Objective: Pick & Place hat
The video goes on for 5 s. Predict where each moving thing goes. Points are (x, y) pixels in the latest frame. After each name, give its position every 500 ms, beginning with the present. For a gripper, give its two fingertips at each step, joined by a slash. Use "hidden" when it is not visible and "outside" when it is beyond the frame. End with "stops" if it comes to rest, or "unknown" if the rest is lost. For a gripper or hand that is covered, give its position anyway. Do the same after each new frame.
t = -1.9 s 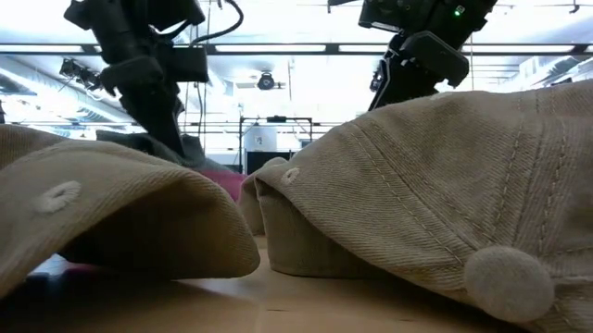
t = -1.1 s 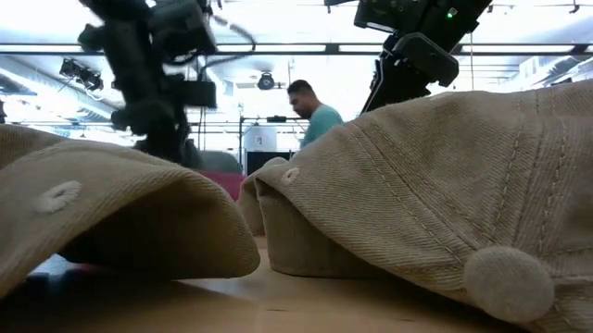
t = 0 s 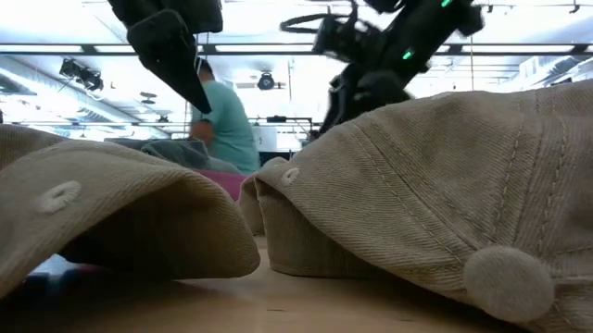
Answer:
tan baseball cap: (308, 198) (304, 201) (316, 156) (340, 78) (339, 91) (331, 126) (324, 161) hidden hidden hidden hidden
dark green cap: (169, 168) (169, 168) (169, 168) (169, 168) (169, 168) (169, 168) (169, 168) (152, 167) (135, 166) stops
pink bin: (169, 195) (169, 195) (169, 195) (169, 195) (169, 195) (169, 195) (169, 195) (153, 195) (137, 195) stops
robot's right gripper: (318, 157)/(314, 149) (304, 195)/(298, 187) (301, 190)/(300, 190) (331, 54)/(331, 54) (333, 78)/(333, 78) (324, 160)/(324, 160) (315, 144)/(315, 144) (302, 146)/(302, 145) (327, 172)/(327, 171) (344, 166)/(342, 156) (372, 150)/(372, 144)

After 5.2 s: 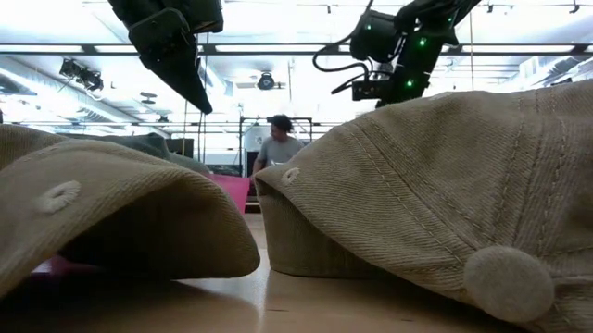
tan baseball cap: (459, 205) (459, 205) (459, 205) (459, 205) (459, 205) (460, 214) (475, 200) (482, 105) (388, 108) (372, 135) (365, 148)
robot's left gripper: (210, 112)/(209, 110) (210, 112)/(209, 110) (211, 111)/(210, 110) (219, 106)/(218, 103) stops
robot's right gripper: (378, 157)/(378, 157) (367, 157)/(367, 157) (370, 141)/(370, 141) (442, 94)/(432, 103) outside/(446, 22) (534, 221)/(477, 210) (548, 216)/(540, 214) (445, 72)/(445, 72) (371, 89)/(370, 89) (352, 120)/(352, 120) (328, 142)/(327, 142)

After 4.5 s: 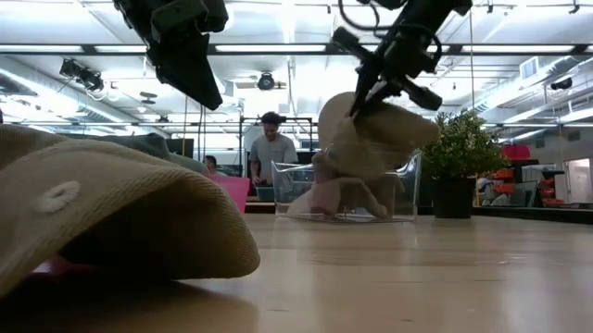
tan baseball cap: (341, 196) (339, 198) (336, 200) (336, 200) (328, 200) (294, 200) (284, 199) (274, 199) (272, 200) (264, 201) (259, 201)
tan baseball cap: (372, 135) (365, 148) (358, 162) (358, 160) (347, 160) (304, 159) (294, 161) (284, 163) (281, 168) (271, 174) (268, 176)
dark green cap: (135, 166) (135, 166) (135, 166) (135, 166) (135, 166) (133, 166) (123, 166) (113, 165) (111, 165) (107, 165) (104, 165)
pink bin: (137, 195) (137, 195) (137, 195) (137, 195) (137, 195) (135, 195) (125, 195) (114, 195) (113, 195) (109, 195) (106, 195)
clear plastic bin: (346, 184) (342, 184) (339, 184) (339, 184) (331, 184) (298, 182) (285, 182) (272, 182) (271, 182) (264, 183) (260, 183)
robot's left gripper: (216, 108)/(220, 103) (216, 108)/(220, 103) (216, 108)/(220, 103) (216, 108)/(220, 103) (217, 108)/(220, 103) (218, 106)/(222, 101) (227, 101)/(231, 96) (271, 73)/(278, 63) (304, 139)/(306, 138) (279, 181)/(279, 181) (276, 200)/(276, 200)
robot's right gripper: (352, 120)/(352, 120) (328, 142)/(327, 142) (335, 146)/(328, 141) (356, 120)/(348, 109) (389, 143)/(389, 142) (344, 137)/(344, 137) (322, 169)/(322, 169) (313, 141)/(313, 141) (323, 145)/(323, 145) (318, 161)/(318, 161) (325, 165)/(325, 165)

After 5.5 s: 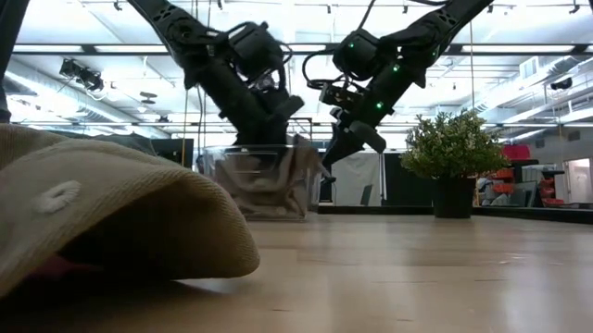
tan baseball cap: (271, 170) (272, 167) (272, 167) (272, 167) (268, 168) (266, 172) (266, 177) (265, 178) (262, 182) stops
robot's left gripper: (294, 170)/(294, 170) (289, 133)/(289, 133) (287, 128)/(290, 133) (283, 156)/(284, 161) (270, 145)/(270, 146) (264, 164)/(264, 164) (262, 154)/(264, 159) (285, 146)/(287, 149) (270, 188)/(270, 188) (264, 136)/(265, 135) (175, 68)/(165, 46)
robot's right gripper: (324, 164)/(324, 164) (325, 160)/(324, 160) (332, 148)/(332, 148) (336, 142)/(336, 142) (341, 144)/(341, 144) (342, 145)/(342, 145) (343, 145)/(343, 145) (352, 147)/(351, 147) (364, 136)/(364, 136) (367, 136)/(367, 136) (357, 128)/(356, 128)

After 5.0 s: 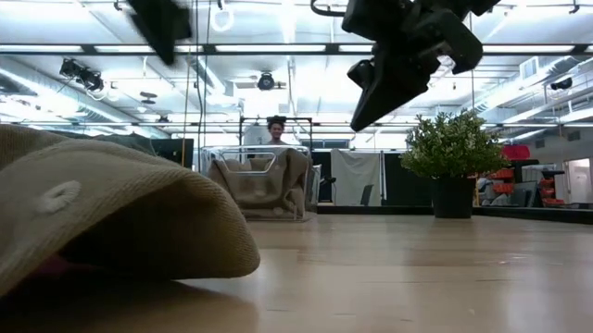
tan baseball cap: (260, 179) (260, 179) (260, 179) (260, 179) (260, 179) (260, 180) (260, 180) (266, 186) (268, 188) (259, 187) (259, 187)
tan baseball cap: (104, 209) (104, 209) (109, 218) (119, 225) (162, 193) (206, 162) (249, 130) (260, 157) (265, 165) (257, 161) (257, 161)
robot's left gripper: (175, 68)/(165, 46) outside outside outside (185, 18)/(184, 18) (244, 81)/(244, 81) (265, 107)/(265, 107) (287, 149)/(287, 150) (283, 172)/(282, 174) (277, 122)/(274, 125) (253, 53)/(256, 50)
robot's right gripper: (357, 128)/(356, 128) (345, 125)/(337, 127) (346, 124)/(336, 127) (346, 124)/(335, 127) (365, 126)/(351, 131) (427, 127)/(404, 137) (444, 112)/(416, 127) (442, 110)/(415, 125) (442, 110)/(414, 124) (443, 111)/(414, 125) (447, 115)/(418, 128)

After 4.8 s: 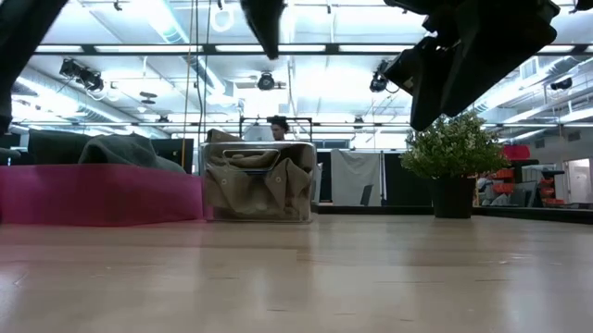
robot's left gripper: (272, 63)/(274, 62) (229, 96)/(234, 99) (235, 142)/(240, 143) (240, 165)/(245, 165) (240, 190)/(244, 192) (238, 47)/(241, 40) (196, 82)/(194, 77) (179, 48)/(174, 40) (177, 60)/(170, 51) (157, 57)/(149, 49) (153, 78)/(144, 72)
robot's right gripper: (446, 114)/(417, 127) (447, 115)/(418, 128) (447, 115)/(417, 127) (445, 113)/(415, 125) (434, 103)/(405, 117) outside/(420, 10) (470, 8)/(450, 24) outside (507, 1)/(486, 15) (489, 24)/(474, 36) (485, 44)/(470, 56)

